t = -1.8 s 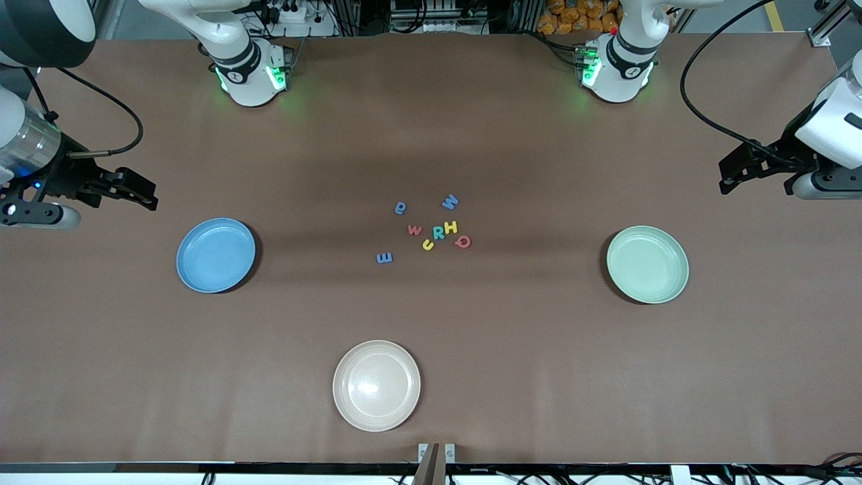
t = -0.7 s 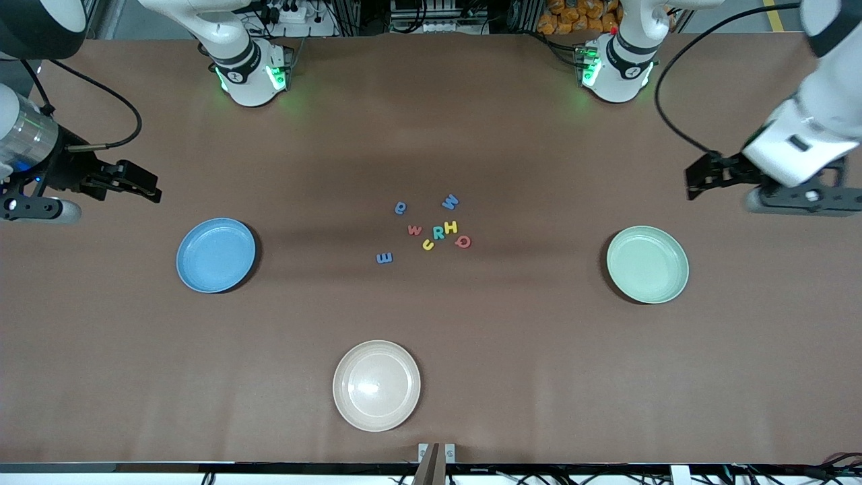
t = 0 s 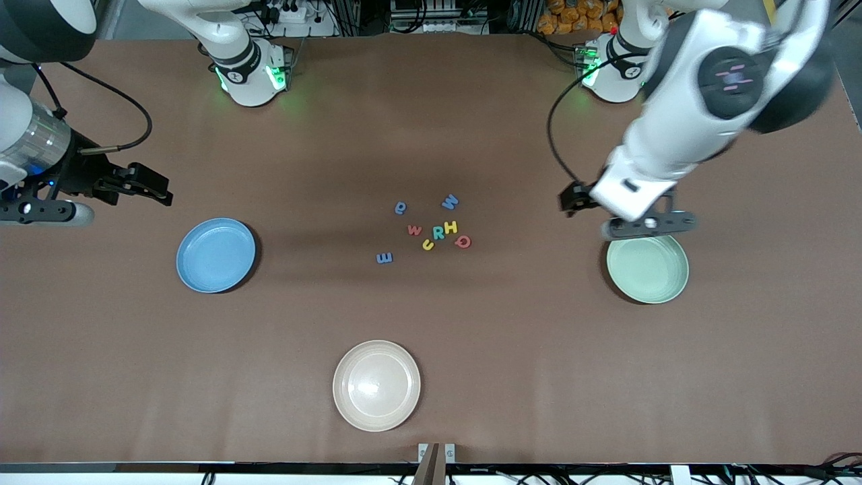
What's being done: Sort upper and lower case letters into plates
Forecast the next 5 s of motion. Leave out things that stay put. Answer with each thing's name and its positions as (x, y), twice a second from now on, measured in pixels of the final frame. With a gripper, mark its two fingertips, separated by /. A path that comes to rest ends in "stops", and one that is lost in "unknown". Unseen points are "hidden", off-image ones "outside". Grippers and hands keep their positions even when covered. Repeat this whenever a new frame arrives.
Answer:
robot's left gripper: (570, 213)/(618, 208) (490, 224)/(529, 208) (456, 237)/(485, 214) (448, 248)/(471, 222) (455, 247)/(476, 223) (455, 248)/(473, 228) (456, 249)/(473, 230) (457, 248)/(472, 232) (459, 245)/(467, 237) (473, 257)/(482, 249) (533, 266)/(545, 259)
robot's right gripper: (121, 201)/(170, 201) (149, 211)/(198, 209) (207, 225)/(253, 224) (271, 228)/(313, 234) (318, 235)/(357, 242) (343, 244)/(379, 253) (349, 249)/(380, 266) (362, 251)/(379, 281) (370, 250)/(381, 283) (381, 246)/(388, 279) (382, 244)/(389, 277)

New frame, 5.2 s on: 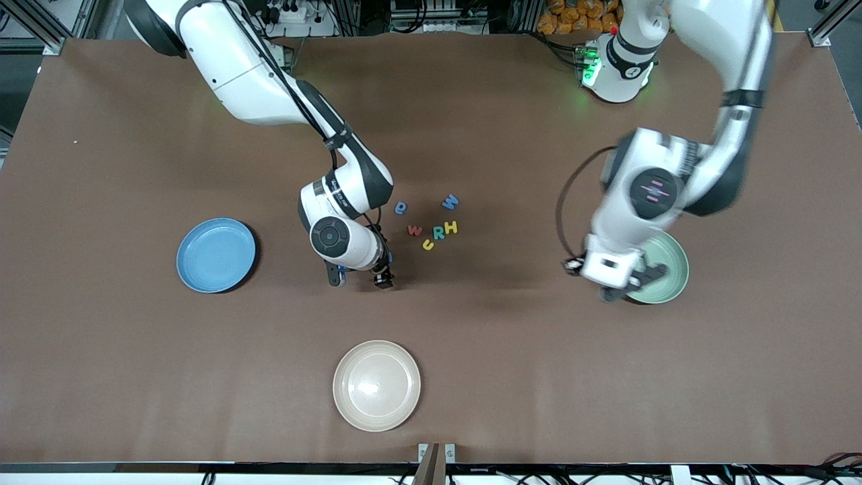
robot's left gripper: (579, 272)/(593, 266) (651, 272)/(665, 269) (644, 269)/(659, 265) (648, 279)/(687, 273) (663, 265)/(709, 260) (682, 242)/(734, 238) (694, 224)/(749, 220) (680, 219)/(736, 216) (627, 210)/(681, 214) (602, 212)/(655, 217) (600, 211)/(653, 216)
robot's right gripper: (383, 242)/(390, 275) (384, 242)/(390, 275) (386, 245)/(391, 275) (388, 243)/(393, 272) (387, 243)/(394, 270) (387, 243)/(393, 268) (387, 245)/(392, 262) (388, 250)/(389, 254) (388, 251)/(388, 254) (386, 252)/(386, 254) (381, 251)/(381, 253)

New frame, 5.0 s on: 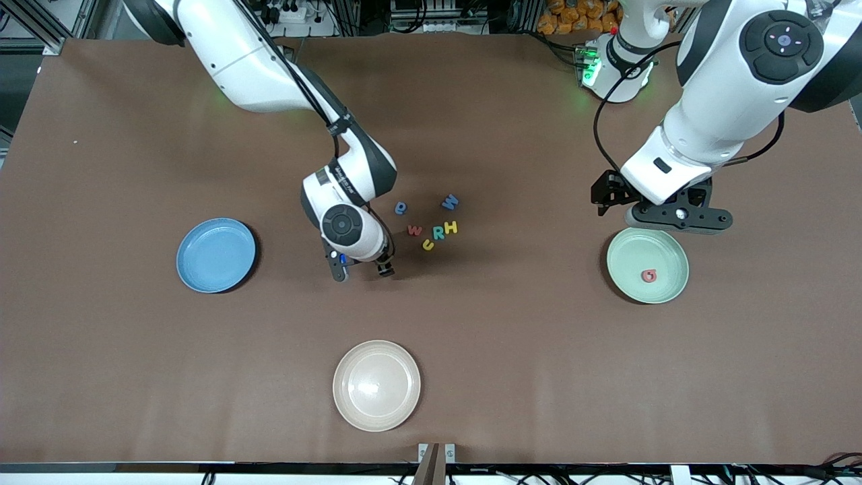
robot's left gripper: (601, 212)/(654, 217) (569, 203)/(621, 208) (502, 194)/(548, 203) (439, 180)/(479, 191) (422, 183)/(457, 193) (422, 189)/(455, 200) (429, 193)/(460, 203) (435, 194)/(461, 203) (437, 196)/(462, 205) (442, 198)/(464, 206) (444, 200)/(460, 206)
robot's right gripper: (383, 251)/(383, 253) (345, 251)/(346, 252) (253, 238)/(254, 240) (206, 244)/(208, 246) (202, 237)/(217, 256) (180, 230)/(205, 259) (200, 230)/(230, 254) (209, 232)/(243, 252) (227, 234)/(264, 250) (239, 236)/(276, 251) (254, 232)/(290, 247)

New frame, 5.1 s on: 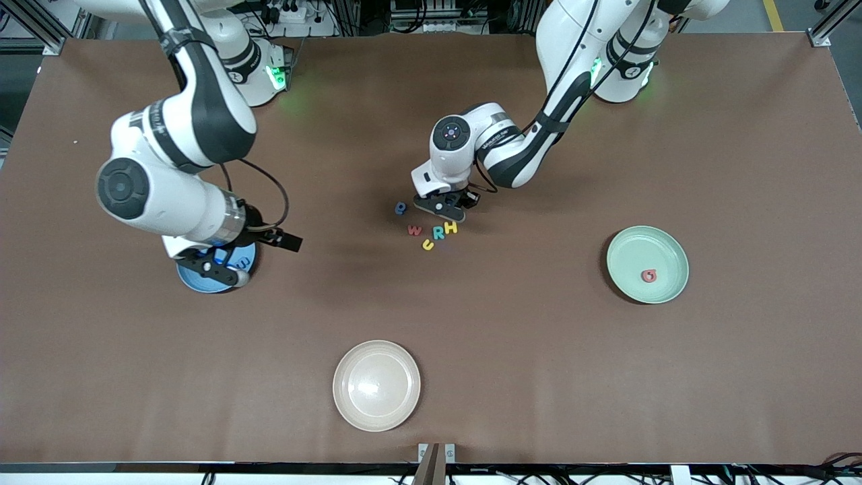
robot's left gripper: (446, 201)/(458, 206) (453, 210)/(466, 213) (534, 242)/(550, 244) (625, 264)/(640, 265) (632, 263)/(651, 263) (629, 276)/(669, 276) (649, 271)/(696, 272) (649, 254)/(702, 257) (647, 248)/(700, 251) (635, 242)/(688, 247) (632, 242)/(685, 246)
robot's right gripper: (261, 230)/(298, 244) (278, 228)/(315, 240) (309, 227)/(343, 246) (370, 230)/(398, 255) (403, 237)/(429, 260) (412, 239)/(436, 262) (418, 242)/(442, 264) (418, 242)/(442, 265) (420, 240)/(444, 263) stops

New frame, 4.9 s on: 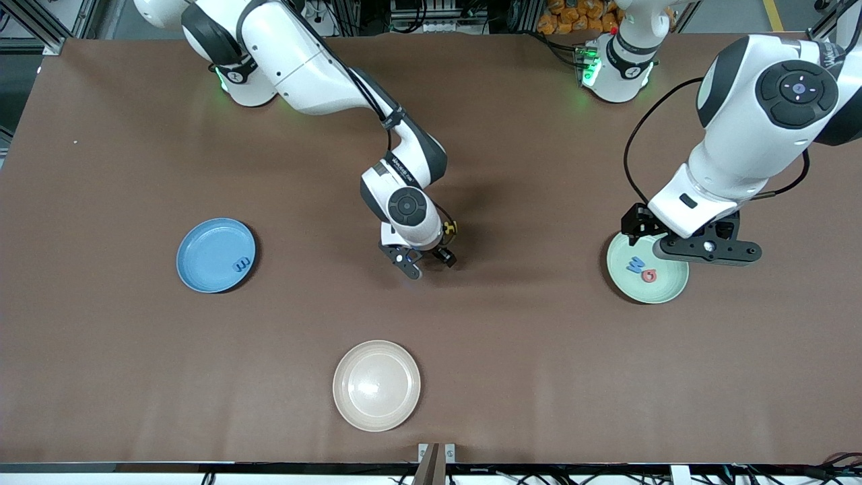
robot's left gripper: (633, 242)/(686, 247) (626, 239)/(679, 244) (606, 230)/(658, 237) (564, 214)/(614, 223) (514, 209)/(559, 223) (467, 207)/(503, 227) (431, 195)/(453, 222) (437, 196)/(447, 227) (445, 208)/(452, 238) (447, 212)/(453, 239) (448, 223)/(450, 234)
robot's right gripper: (423, 238)/(445, 259) (430, 244)/(441, 253) (432, 246)/(439, 252) (414, 254)/(421, 261) (338, 266)/(346, 272) (242, 265)/(250, 271) (200, 263)/(207, 268) (201, 258)/(211, 266) (186, 251)/(216, 264) (210, 252)/(244, 259) (216, 254)/(252, 260)

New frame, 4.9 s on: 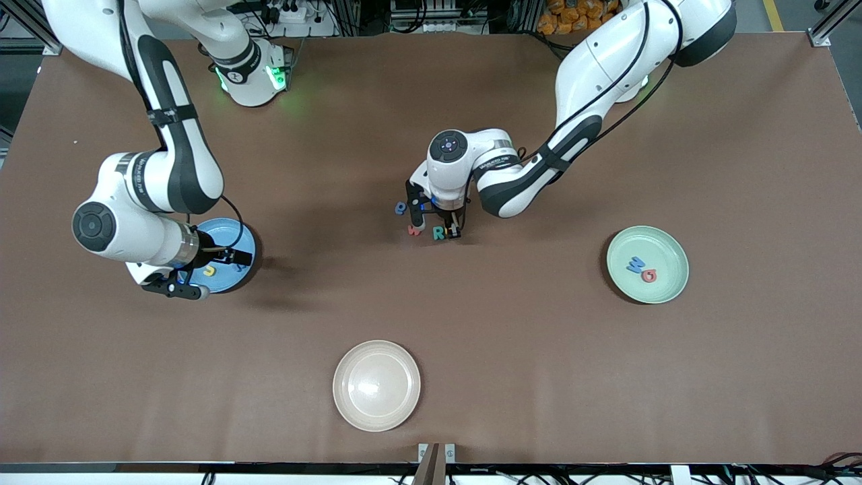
yellow letter H: hidden (459, 238) hidden hidden hidden hidden hidden (644, 267) stops
robot's left gripper: (447, 219)/(451, 236) (462, 234)/(465, 245) (532, 254)/(541, 266) (598, 262)/(610, 271) (636, 262)/(649, 268) (647, 260)/(661, 265) (644, 262)/(678, 272) (642, 258)/(687, 273) (642, 243)/(692, 256) (647, 236)/(702, 246) (673, 227)/(733, 235)
robot's right gripper: (213, 254)/(248, 261) (235, 250)/(271, 256) (283, 237)/(320, 243) (350, 216)/(385, 223) (375, 215)/(408, 222) (383, 217)/(416, 225) (388, 220)/(421, 228) (397, 220)/(428, 229) stops

